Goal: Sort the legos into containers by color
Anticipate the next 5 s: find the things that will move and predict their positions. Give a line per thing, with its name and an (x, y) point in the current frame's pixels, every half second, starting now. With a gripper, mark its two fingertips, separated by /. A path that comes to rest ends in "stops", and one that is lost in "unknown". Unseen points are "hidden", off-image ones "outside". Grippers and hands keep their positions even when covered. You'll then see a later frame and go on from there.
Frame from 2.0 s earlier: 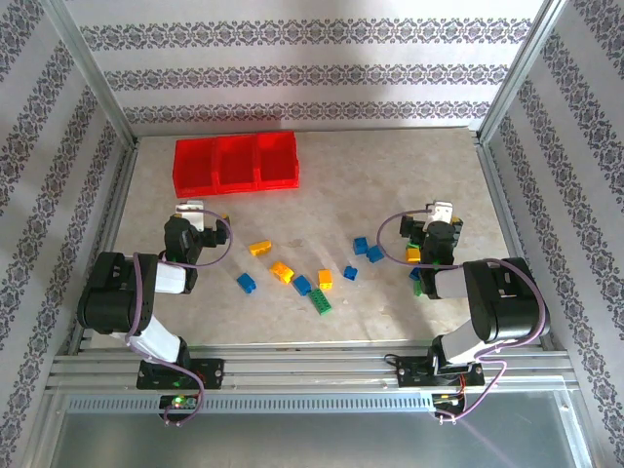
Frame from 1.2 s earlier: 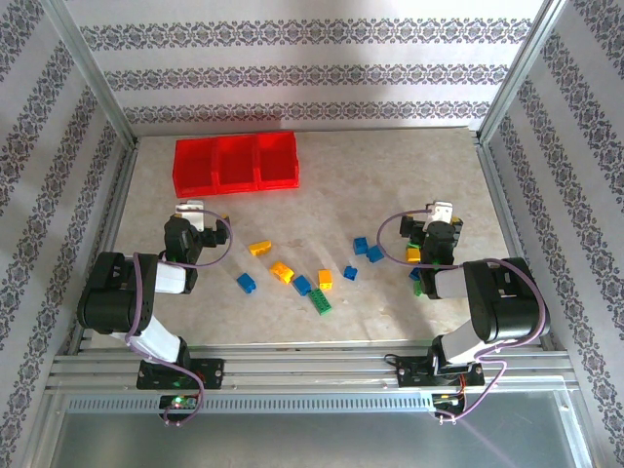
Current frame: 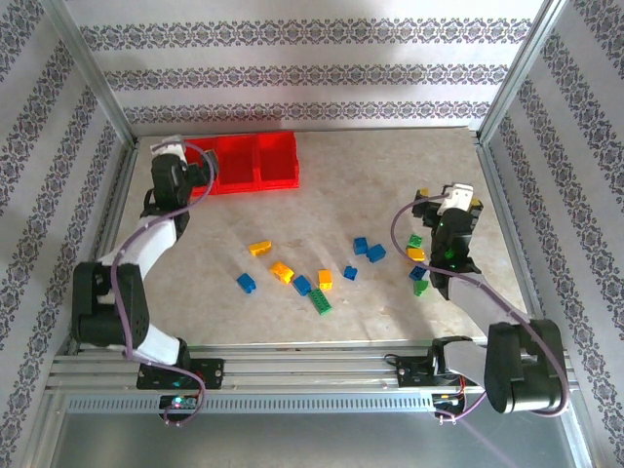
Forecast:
red three-compartment tray: (236, 163) (236, 163) (236, 163) (246, 166) (280, 178) (311, 190) (319, 192) stops
robot's left gripper: (173, 163)/(206, 155) (194, 156)/(222, 148) (209, 162)/(223, 159) (221, 165)/(227, 165) (255, 177)/(261, 176) (290, 190)/(296, 189) (294, 193)/(306, 191) (292, 181)/(324, 177) (274, 187)/(308, 185) (243, 217)/(277, 214) (222, 228)/(255, 220)
robot's right gripper: (428, 190)/(465, 198) (433, 200)/(469, 211) (440, 206)/(477, 220) (441, 220)/(474, 240) (440, 238)/(471, 260) (436, 243)/(466, 266) (431, 249)/(460, 272) (429, 252)/(459, 275) (428, 248)/(455, 266) (417, 237)/(441, 249) (407, 229)/(429, 238)

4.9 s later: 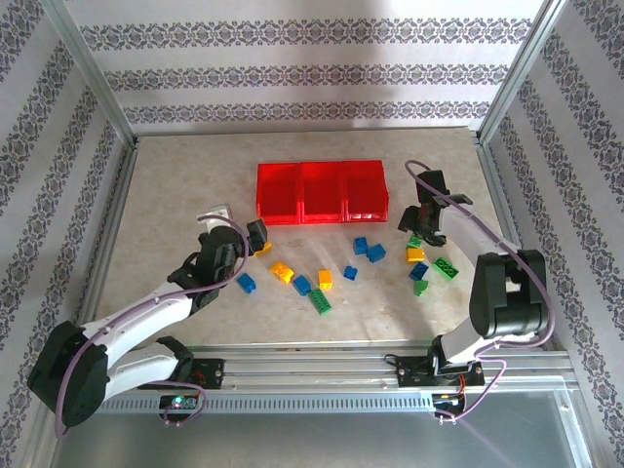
small square green brick: (414, 241) (413, 242) (412, 241) (398, 227) (373, 200) (363, 191) (364, 199) stops
robot's left gripper: (224, 229)/(257, 222) (216, 229)/(249, 220) (212, 231)/(245, 220) (213, 236)/(246, 225) (219, 235)/(251, 224) (218, 237)/(249, 224) (218, 238)/(249, 225) (222, 237)/(253, 225) (236, 232)/(269, 229) (244, 239)/(270, 249) (249, 243)/(270, 254)
robot's right gripper: (409, 227)/(431, 237) (404, 237)/(421, 244) (407, 239)/(415, 243) (401, 226)/(409, 229) (366, 187)/(374, 189) (358, 187)/(366, 188) (358, 194)/(369, 195) (357, 193)/(372, 194) (362, 186)/(396, 190) (385, 198)/(421, 207) (389, 201)/(425, 210)

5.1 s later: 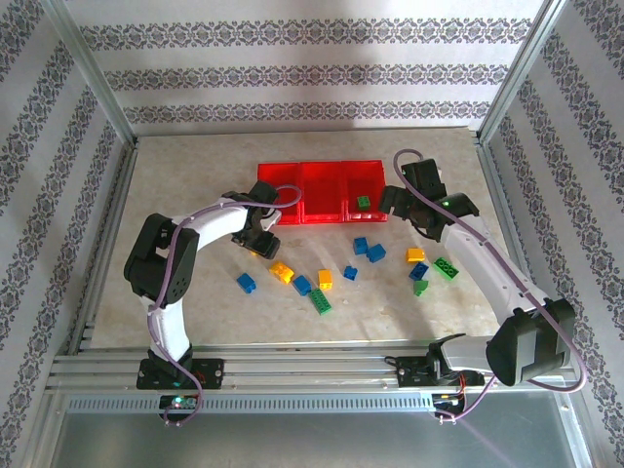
curved yellow brick: (260, 248) (255, 250) (255, 237) hidden hidden hidden (288, 197) stops
robot's left gripper: (249, 244)/(268, 254) (256, 248)/(263, 251) (257, 234)/(263, 237) (268, 192)/(275, 193) (272, 187)/(279, 188) (272, 186)/(279, 187) (271, 187)/(282, 187) (261, 178)/(288, 179) (240, 188)/(275, 186) (235, 193)/(270, 191) (235, 194)/(270, 192)
robot's right gripper: (390, 201)/(426, 211) (391, 203)/(427, 213) (399, 207)/(435, 220) (418, 221)/(452, 239) (430, 234)/(461, 255) (424, 242)/(453, 261) (425, 247)/(451, 266) (434, 252)/(458, 272) (436, 260)/(458, 279) (433, 257)/(455, 276) (433, 259)/(453, 276)

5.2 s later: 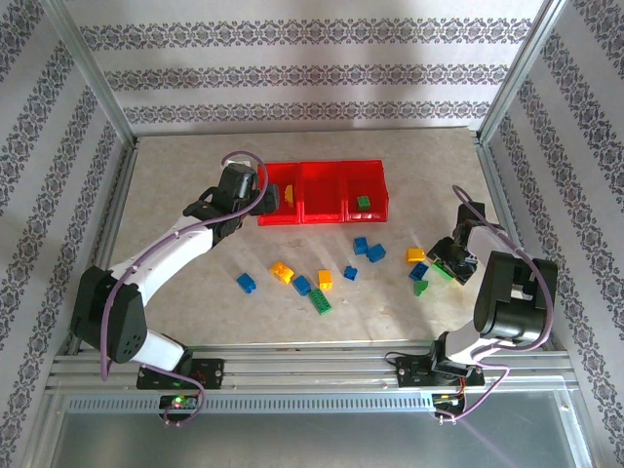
long green brick: (444, 268) (440, 257) (424, 223) hidden hidden (365, 184) stops
robot's left gripper: (235, 195)/(270, 193) (233, 195)/(269, 192) (232, 196)/(267, 193) (228, 198)/(263, 196) (223, 200)/(259, 196) (222, 200)/(257, 196) (220, 205)/(256, 202) (225, 221)/(259, 217) (254, 243)/(284, 238) (266, 267)/(294, 260) (268, 278)/(294, 271)
robot's right gripper: (435, 260)/(453, 276) (434, 251)/(450, 264) (412, 215)/(429, 225) (367, 185)/(385, 189) (358, 175)/(377, 178) (356, 181)/(377, 184) (353, 181)/(378, 184) (356, 174)/(389, 179) (375, 189)/(410, 196) (381, 196)/(416, 205) (384, 197)/(419, 206)

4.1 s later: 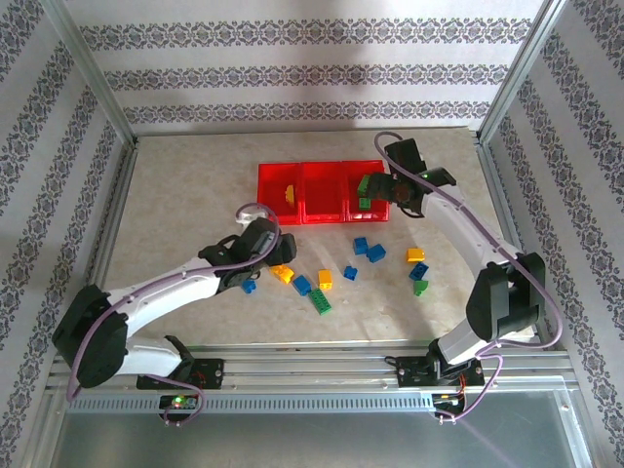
stepped yellow brick: (282, 272) hidden hidden (284, 273) hidden hidden hidden hidden (281, 203) stops
robot's left gripper: (258, 248)/(288, 243) (266, 270)/(293, 262) (270, 277)/(295, 270) (278, 267)/(299, 263) (273, 272)/(290, 271) (278, 267)/(288, 267) (280, 233)/(291, 233) (273, 190)/(283, 189) (275, 195)/(285, 195) (271, 197)/(286, 197) (263, 185)/(287, 183)
robot's right gripper: (377, 190)/(412, 198) (382, 197)/(417, 206) (384, 198)/(419, 207) (385, 199)/(420, 208) (389, 200)/(424, 211) (401, 210)/(435, 224) (412, 220)/(445, 236) (409, 224)/(441, 240) (410, 235)/(437, 248) (405, 251)/(430, 262) (404, 253)/(429, 263)

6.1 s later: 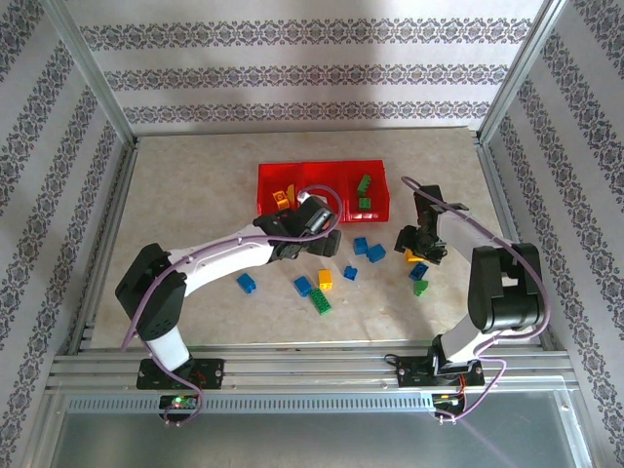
square yellow brick: (414, 254) hidden hidden hidden hidden (281, 209) stops
robot's left gripper: (297, 230)/(331, 239) (283, 228)/(318, 235) (264, 229)/(301, 232) (227, 240)/(262, 232) (217, 247)/(250, 234) (216, 249)/(249, 236) stops
robot's right gripper: (404, 250)/(425, 258) (405, 254)/(422, 259) (405, 244)/(420, 249) (351, 211)/(366, 212) (291, 199)/(305, 197) (272, 194)/(287, 190) (267, 188)/(284, 182) (289, 187)/(309, 183) (361, 229)/(383, 233) (385, 244)/(405, 252) (372, 254)/(394, 262)

